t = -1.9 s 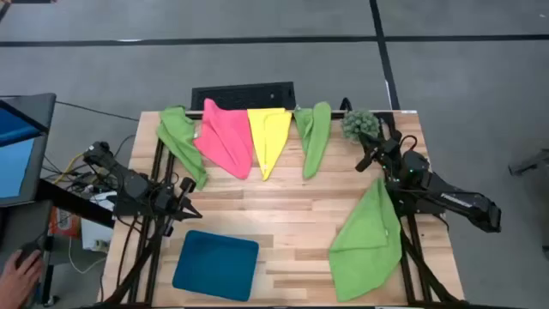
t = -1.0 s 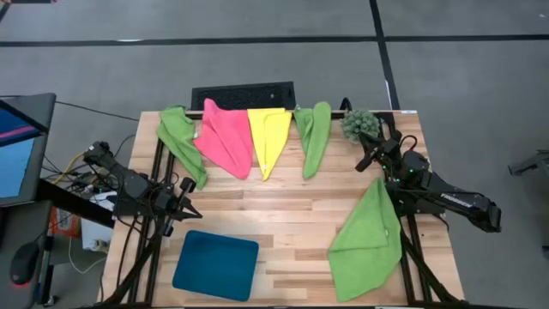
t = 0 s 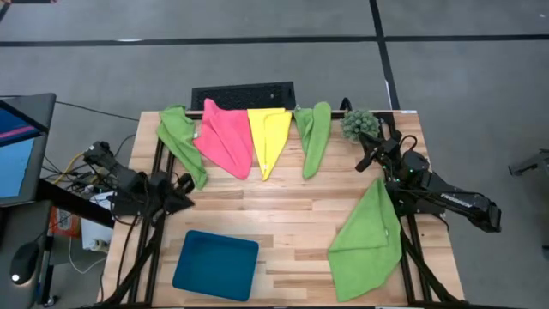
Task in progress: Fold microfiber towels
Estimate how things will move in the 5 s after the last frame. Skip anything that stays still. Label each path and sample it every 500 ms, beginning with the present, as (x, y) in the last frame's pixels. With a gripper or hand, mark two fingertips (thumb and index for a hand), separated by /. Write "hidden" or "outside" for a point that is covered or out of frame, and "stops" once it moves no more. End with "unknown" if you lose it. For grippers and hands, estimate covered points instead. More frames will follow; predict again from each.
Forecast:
hand on the right: outside outside outside outside outside (302, 290)/(301, 276) (300, 288)/(299, 273) (297, 283)/(296, 268) (301, 284)/(301, 269) (337, 302)/(342, 292) outside
robot's left gripper: (195, 204)/(195, 204) (199, 174)/(199, 174) (197, 161)/(196, 161) (199, 146)/(199, 150) (208, 138)/(213, 141) (212, 140)/(217, 144) (211, 140)/(217, 143) (211, 140)/(216, 142) (218, 144)/(224, 147) (253, 168)/(259, 173) (258, 179)/(266, 182)
robot's right gripper: (358, 135)/(360, 133) (357, 135)/(360, 133) (359, 133)/(360, 132) (354, 126)/(359, 120) (301, 127)/(307, 118) (278, 111)/(279, 100) (273, 118)/(272, 109) (271, 120)/(269, 112) (280, 121)/(279, 113) (299, 94)/(301, 83) (313, 87)/(315, 76)

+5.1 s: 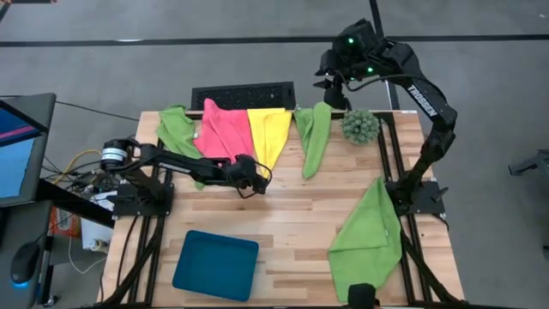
yellow microfiber towel: (269, 136) (269, 136) (269, 136) (269, 136) (269, 136) (269, 138) (266, 149) (263, 169) (262, 177) stops
robot's left gripper: (256, 178)/(264, 181) (261, 180)/(268, 182) (262, 175)/(270, 177) (263, 177)/(270, 179) (264, 179)/(268, 180) (267, 183)/(267, 183) (244, 208)/(244, 208) (235, 227)/(235, 227) (232, 233)/(232, 233) stops
robot's right gripper: (313, 87)/(315, 76) (313, 88)/(315, 77) (313, 88)/(315, 77) (313, 87)/(315, 76) (313, 87)/(315, 76) (311, 89)/(313, 78) (292, 114)/(292, 104) (271, 149)/(270, 140) (261, 175)/(259, 166) stops

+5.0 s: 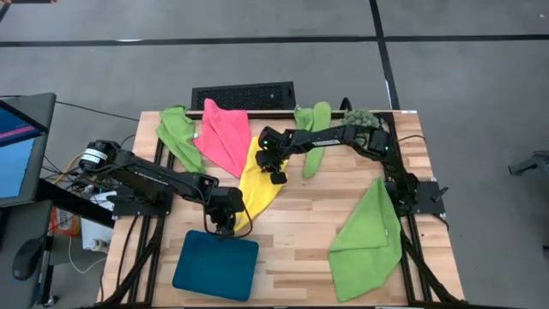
robot's left gripper: (232, 232)/(232, 232) (233, 231)/(233, 231) (233, 231)/(233, 231) (233, 231)/(233, 231) (233, 230)/(233, 230) (233, 230)/(233, 230) (235, 225)/(235, 225) (234, 200)/(234, 200) stops
robot's right gripper: (263, 172)/(262, 169) (263, 170)/(262, 167) (263, 172)/(260, 164) (262, 173)/(259, 165) (263, 171)/(261, 164) (262, 170)/(261, 167) (259, 144)/(259, 143) (276, 155)/(275, 154) (273, 174)/(272, 171) (272, 173)/(271, 171) (270, 173)/(269, 168)

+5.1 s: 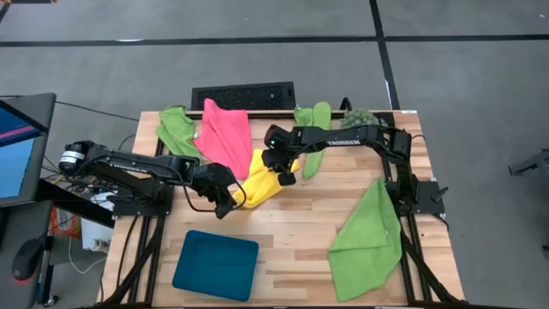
yellow microfiber towel: (265, 179) (268, 163) (273, 128) (278, 94) (274, 120) (278, 160) (277, 171) (275, 182) (276, 179) stops
robot's left gripper: (236, 204)/(236, 204) (237, 189)/(237, 189) (227, 119)/(227, 119) (225, 79)/(225, 79) (226, 124)/(226, 124) (229, 185)/(229, 185) (218, 217)/(218, 217) (230, 201)/(230, 201) (231, 177)/(231, 177) (236, 169)/(236, 169) (239, 165)/(239, 165)
robot's right gripper: (269, 172)/(268, 168) (269, 135)/(269, 135) (308, 71)/(308, 71) (318, 58)/(318, 58) (309, 107)/(309, 107) (309, 169)/(309, 169) (311, 206)/(311, 206) (318, 195)/(318, 195) (314, 170)/(314, 170) (312, 162)/(312, 162) (313, 157)/(313, 156)

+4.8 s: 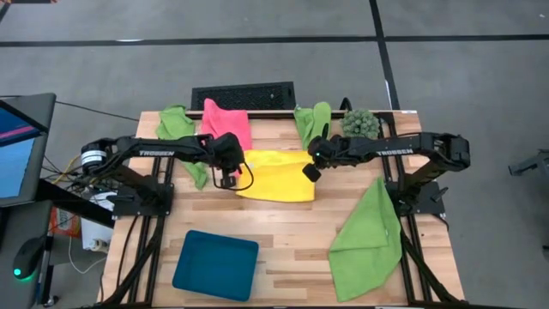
robot's left gripper: (238, 168)/(238, 168) (239, 161)/(239, 161) (239, 164)/(239, 164) (240, 158)/(241, 160) (236, 151)/(238, 158) (244, 172)/(244, 178) (246, 184)/(246, 191) (237, 191)/(237, 197) (240, 183)/(240, 187) (243, 192)/(243, 193) (240, 199)/(240, 200)
robot's right gripper: (314, 159)/(314, 158) (313, 154)/(314, 154) (311, 161)/(311, 161) (308, 160)/(311, 157) (308, 157)/(315, 149) (302, 169)/(306, 161) (304, 196)/(306, 190) (302, 206)/(304, 201) stops

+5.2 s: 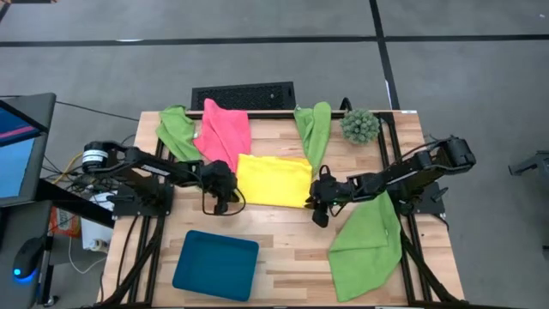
robot's left gripper: (238, 200)/(238, 201) (239, 196)/(238, 200) (237, 191)/(234, 204) (236, 197)/(232, 207) (236, 198)/(234, 207) (235, 201)/(235, 202) (237, 202)/(237, 202) (240, 184)/(240, 184) (242, 169)/(242, 169) (244, 169)/(244, 169) (244, 162)/(245, 165)
robot's right gripper: (305, 206)/(306, 201) (306, 212)/(305, 204) (304, 216)/(304, 204) (303, 215)/(304, 205) (304, 214)/(305, 205) (304, 211)/(305, 207) (308, 208)/(308, 207) (311, 184)/(312, 184) (313, 171)/(313, 170) (312, 173)/(313, 172) (312, 170)/(316, 165)

